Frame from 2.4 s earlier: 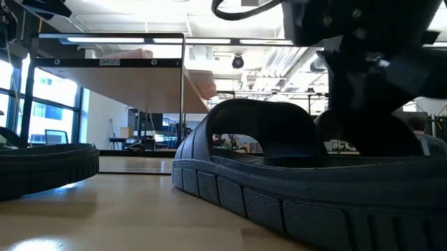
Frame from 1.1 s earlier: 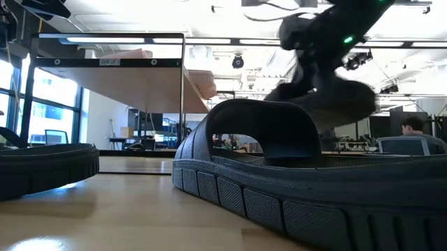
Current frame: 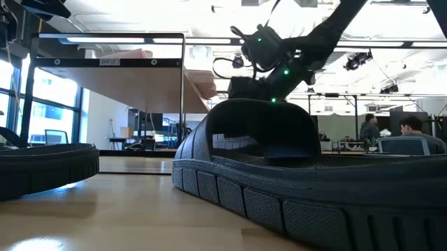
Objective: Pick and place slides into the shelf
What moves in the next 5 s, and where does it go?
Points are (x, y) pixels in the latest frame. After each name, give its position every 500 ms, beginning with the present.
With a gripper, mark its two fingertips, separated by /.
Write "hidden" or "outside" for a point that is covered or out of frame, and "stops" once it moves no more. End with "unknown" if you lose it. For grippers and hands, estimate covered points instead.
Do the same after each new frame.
black slide sandal: (246, 136) (241, 147) (241, 147) (241, 147) (241, 147) (240, 147) (238, 147) (231, 147) (221, 148) (217, 148) (213, 148)
robot's right gripper: (234, 130)/(234, 129) (231, 135)/(231, 128) (239, 140)/(239, 131) (249, 124)/(250, 115) (274, 96)/(276, 98) (284, 130)/(284, 130) (271, 157)/(271, 157) (273, 157)/(273, 157) (265, 148)/(265, 148) (266, 135)/(266, 135) (276, 152)/(276, 152)

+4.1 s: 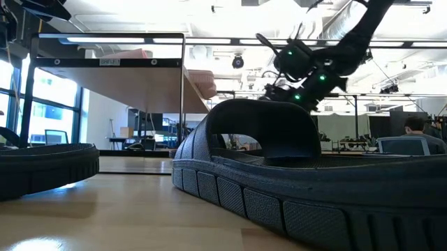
black slide sandal: (219, 148) (216, 148) (212, 148) (200, 148) (183, 148) (178, 148) (177, 148) (177, 148) (174, 148) (170, 149) (170, 149)
robot's right gripper: (259, 144)/(259, 144) (279, 139)/(279, 139) (272, 155)/(272, 155) (252, 151)/(252, 151) (232, 149)/(232, 149) (224, 140)/(224, 140) (228, 144)/(228, 144) (224, 150)/(224, 150) (219, 154)/(219, 154) (210, 152)/(210, 152) (217, 150)/(217, 150)

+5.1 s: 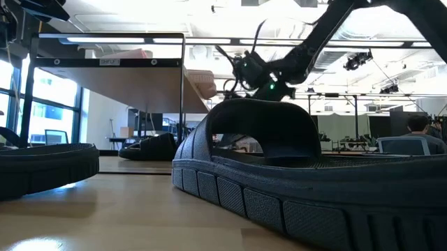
black slide sandal: (321, 177) (321, 177) (321, 177) (321, 177) (321, 177) (312, 172) (305, 169) hidden hidden hidden hidden
robot's left gripper: (67, 16)/(52, 4) (60, 13)/outside (48, 7)/outside (54, 8)/outside (57, 7)/outside (59, 7)/outside (60, 7)/outside (59, 7)/outside (57, 7)/outside outside outside
robot's right gripper: (220, 145)/(220, 145) (242, 115)/(242, 115) (251, 27)/(251, 27) (271, 31)/(261, 30) (286, 37)/(262, 30) (260, 120)/(244, 103) (250, 121)/(246, 115) (252, 101)/(251, 101) outside outside outside

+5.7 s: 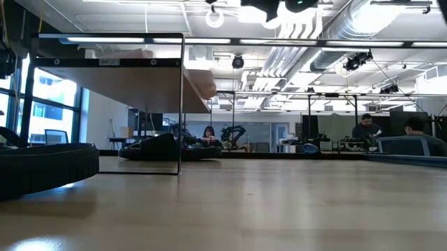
black slide sandal: hidden hidden hidden (223, 19) (263, 39) (267, 72) (282, 97) (268, 126) (248, 136) (234, 137) (230, 143)
robot's right gripper: outside outside outside (207, 12)/(207, 12) (250, 54)/(250, 54) (256, 74)/(256, 74) (268, 91)/(268, 91) (252, 116)/(252, 116) (235, 123)/(235, 123) (220, 128)/(220, 127) (225, 132)/(223, 129)

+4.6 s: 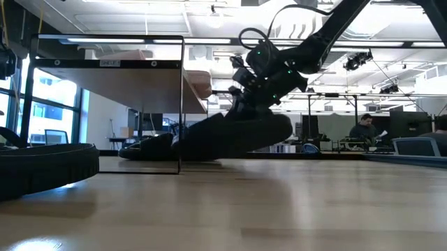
black slide sandal: (232, 137) (230, 144) (228, 151) (228, 151) (228, 151) (220, 151) (211, 150) (199, 150) (184, 151) (171, 150) (161, 150)
robot's right gripper: (220, 128)/(219, 127) (226, 133)/(223, 129) (238, 124)/(235, 121) (281, 111)/(281, 112) (295, 144)/(295, 144) (282, 158)/(282, 158) (268, 147)/(268, 147) (254, 150)/(254, 150) (247, 152)/(247, 152) (230, 158)/(230, 158) (222, 149)/(222, 149)

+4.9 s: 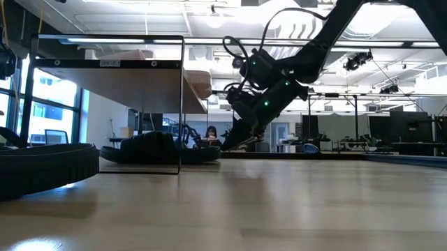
robot's left gripper: outside outside outside outside outside (79, 6)/(69, 1) (76, 4)/(76, 4) outside outside outside outside
robot's right gripper: (221, 149)/(221, 149) (220, 154)/(220, 154) (209, 159)/(209, 159) (201, 154)/(201, 154) (204, 153)/(204, 153) (202, 153)/(202, 153) (202, 154)/(202, 154) stops

